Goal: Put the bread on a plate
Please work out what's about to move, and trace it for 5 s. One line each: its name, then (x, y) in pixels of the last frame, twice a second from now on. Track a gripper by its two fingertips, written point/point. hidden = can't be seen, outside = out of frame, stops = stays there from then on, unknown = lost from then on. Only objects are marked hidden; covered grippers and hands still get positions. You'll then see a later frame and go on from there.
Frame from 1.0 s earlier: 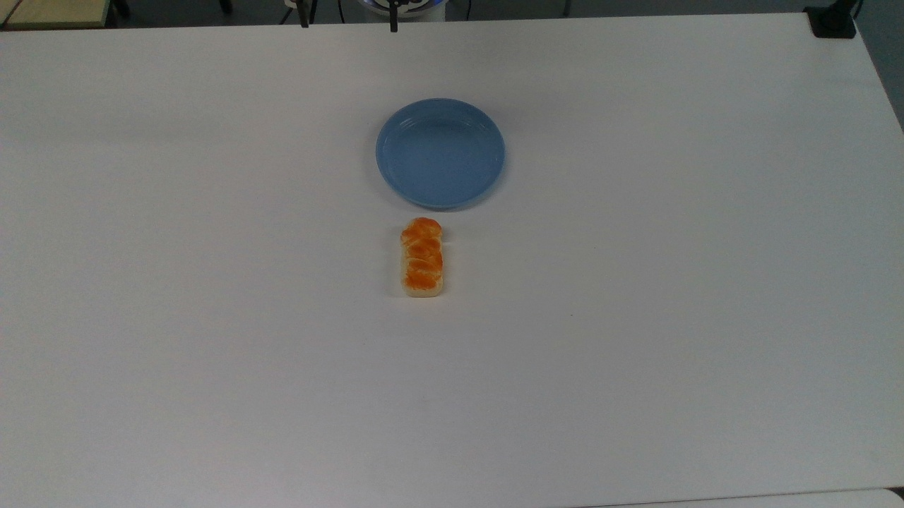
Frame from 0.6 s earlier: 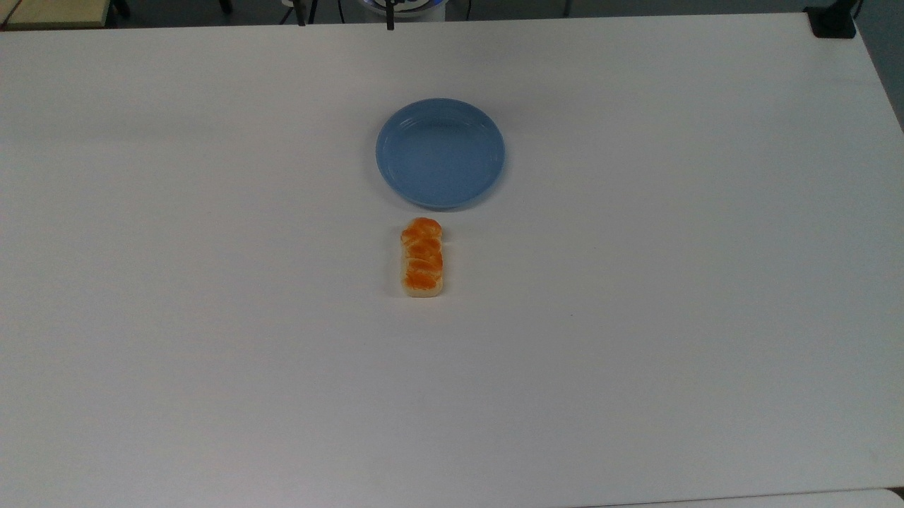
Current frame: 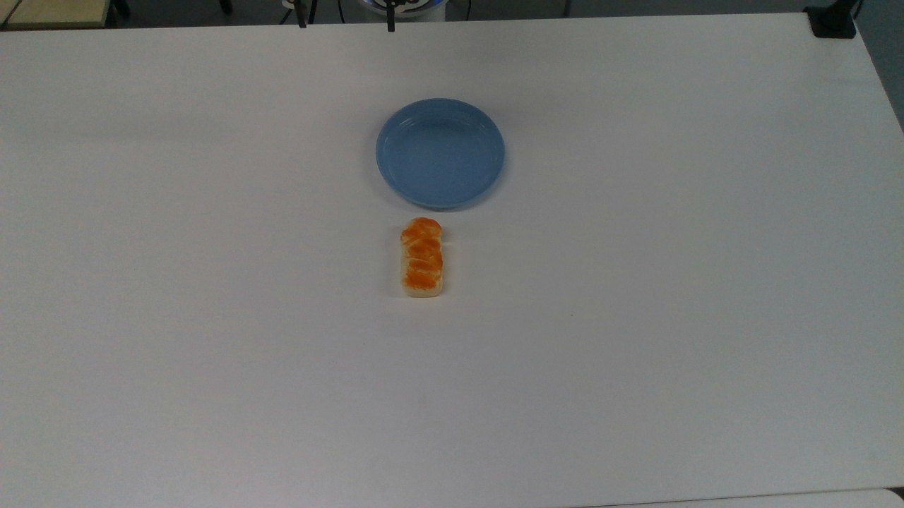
golden bread loaf: (422, 257) (422, 257) (422, 257) (422, 257) (422, 257) (422, 257) (426, 260) (428, 261) (426, 260) (422, 198) (442, 144)
gripper: (310, 24)/(387, 27) (313, 55)/(389, 57) (330, 120)/(403, 120) (351, 169)/(420, 166) (361, 211)/(426, 208) (391, 245)/(453, 246) (412, 263)/(453, 263) (398, 261)/(456, 262) (414, 263)/(438, 265) (412, 208)/(436, 209) (435, 154)/(456, 152)

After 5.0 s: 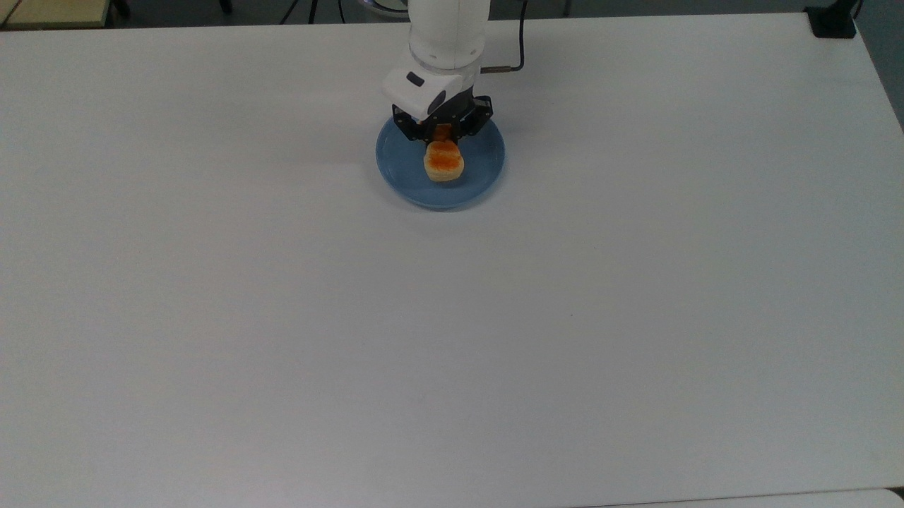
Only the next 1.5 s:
gripper: (434, 153)/(455, 151) (433, 157)/(460, 155) (411, 142)/(469, 139) (370, 80)/(441, 82)

